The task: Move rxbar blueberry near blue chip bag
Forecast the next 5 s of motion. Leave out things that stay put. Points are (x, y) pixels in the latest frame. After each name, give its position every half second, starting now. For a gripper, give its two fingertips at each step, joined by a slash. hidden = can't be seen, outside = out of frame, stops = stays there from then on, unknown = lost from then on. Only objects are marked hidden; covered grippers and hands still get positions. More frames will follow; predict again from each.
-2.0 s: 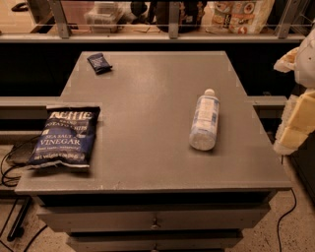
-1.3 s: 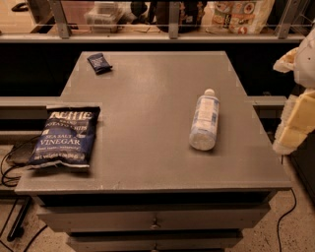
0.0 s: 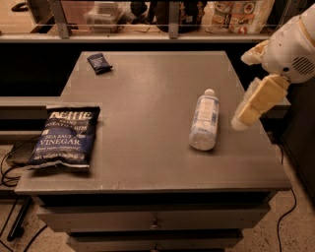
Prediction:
white gripper with yellow fingers: (236, 125)/(243, 59) (200, 113)/(212, 58) (164, 100)/(181, 56) (137, 90)/(157, 55) (130, 87)/(150, 55) (123, 84)/(142, 56) (115, 82)/(134, 56) (105, 80)/(124, 57) (97, 79)/(117, 57) (90, 78)/(110, 56) (84, 78)/(104, 57)

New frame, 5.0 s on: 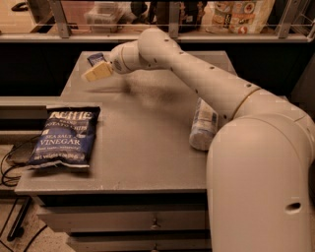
small dark blue rxbar: (99, 64) (99, 64) (99, 64) (99, 64) (93, 64) (91, 64) (93, 63) (90, 62) (86, 66) (85, 72) (80, 79)
white gripper with yellow fingers: (84, 78)/(104, 57) (80, 78)/(102, 57) (79, 77)/(100, 58) (84, 72)/(97, 59) (89, 67)/(94, 64) (91, 67)/(94, 64) (94, 60)/(95, 58) (91, 57)/(93, 55) (86, 60)/(88, 58) (84, 65)/(86, 62) (80, 71)/(82, 69)

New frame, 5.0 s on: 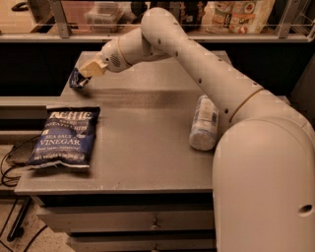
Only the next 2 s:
small dark blue rxbar: (80, 79) (76, 89) (79, 95) (85, 100) (90, 104)
white gripper with yellow fingers: (80, 71)/(82, 69) (76, 80)/(78, 77) (77, 90)/(83, 80) (80, 102)/(92, 80) (83, 113)/(102, 81)

